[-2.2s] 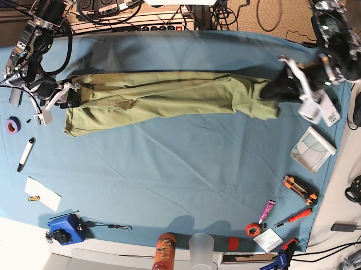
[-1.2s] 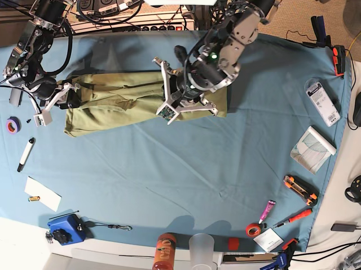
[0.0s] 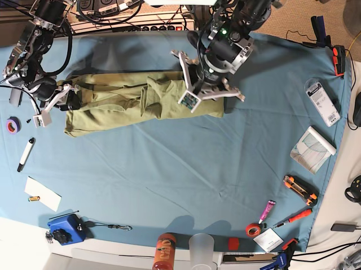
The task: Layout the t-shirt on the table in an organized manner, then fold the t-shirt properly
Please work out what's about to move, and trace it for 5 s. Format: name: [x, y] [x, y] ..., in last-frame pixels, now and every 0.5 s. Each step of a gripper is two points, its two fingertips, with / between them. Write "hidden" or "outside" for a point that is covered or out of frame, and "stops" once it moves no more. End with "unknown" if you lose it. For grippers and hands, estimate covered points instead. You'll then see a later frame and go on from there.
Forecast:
olive green t-shirt: [143, 100] [143, 100] [142, 100] [142, 100] [142, 100] [142, 101] [122, 105] [115, 106] [122, 106] [136, 106] [137, 106]
robot's left gripper: [196, 103]/[190, 99] [194, 89]/[190, 86] [192, 102]/[188, 99] [192, 101]/[188, 98] [192, 102]/[187, 98] [191, 102]/[187, 99] [193, 101]/[188, 98] [207, 93]/[202, 91] [250, 101]/[245, 100] [255, 103]/[250, 102] [255, 105]/[250, 104]
robot's right gripper: [81, 102]/[72, 103] [85, 106]/[77, 107] [52, 123]/[45, 124] [55, 115]/[43, 115] [82, 101]/[73, 100] [93, 102]/[90, 102] [59, 116]/[57, 116] [52, 120]/[50, 120] [93, 117]/[91, 118] [142, 103]/[140, 105] [165, 103]/[157, 113]

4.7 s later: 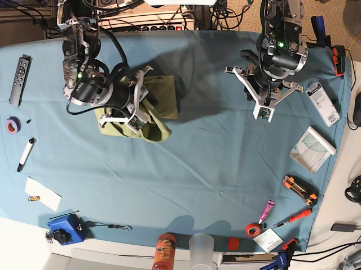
olive green t-shirt: [138, 107] [137, 105] [138, 103] [138, 102] [137, 102] [138, 103] [137, 103] [136, 102] [136, 102] [135, 102] [131, 101]
robot's left gripper: [255, 103]/[250, 102] [255, 105]/[250, 104] [255, 105]/[250, 104] [224, 104]/[219, 102] [223, 105]/[219, 103] [223, 105]/[219, 103] [218, 103]/[213, 101] [194, 102]/[174, 92] [172, 97]/[153, 91] [175, 98]/[156, 94] [161, 91]/[149, 90]
robot's right gripper: [153, 98]/[145, 107] [170, 107]/[162, 117] [126, 130]/[126, 130] [124, 95]/[124, 95] [136, 101]/[136, 101] [157, 110]/[157, 110] [150, 128]/[150, 128] [81, 122]/[81, 123] [60, 109]/[60, 109] stops

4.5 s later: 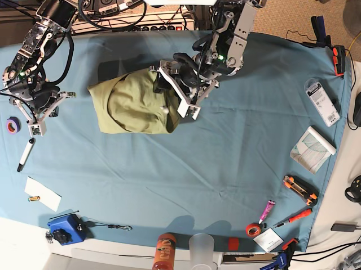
olive green t-shirt: [135, 102] [131, 101] [127, 99] [132, 99] [150, 102] [167, 104] [169, 114] [168, 130] [168, 136] stops
robot's left gripper: [175, 98]/[156, 94] [161, 91]/[149, 90] [154, 99]/[151, 99] [158, 84]/[156, 83] [194, 92]/[191, 90] [206, 124]/[204, 122] [187, 158]/[185, 155] [184, 163]/[182, 161] [187, 178]/[183, 175] [207, 180]/[203, 177] [247, 168]/[246, 168]
robot's right gripper: [58, 108]/[58, 108] [58, 108]/[58, 108] [58, 108]/[58, 108] [52, 112]/[52, 112] [51, 112]/[50, 112] [51, 112]/[51, 112] [51, 112]/[51, 112] [51, 112]/[51, 112] [56, 114]/[55, 114] [80, 130]/[80, 130] [131, 125]/[130, 125]

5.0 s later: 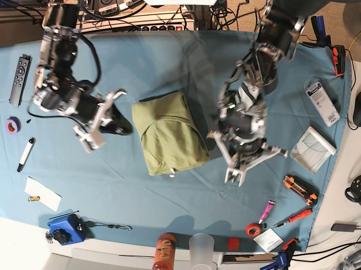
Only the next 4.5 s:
robot's left gripper: [247, 168]/[246, 168] [268, 139]/[268, 139] [267, 118]/[267, 117] [278, 99]/[277, 99] [281, 64]/[280, 63] [276, 29]/[276, 28] outside outside outside outside
robot's right gripper: [131, 125]/[130, 125] [169, 126]/[169, 126] [152, 131]/[152, 132] [101, 84]/[100, 84] [78, 41]/[78, 41] [81, 15]/[80, 15] outside outside outside [123, 3]/[123, 4]

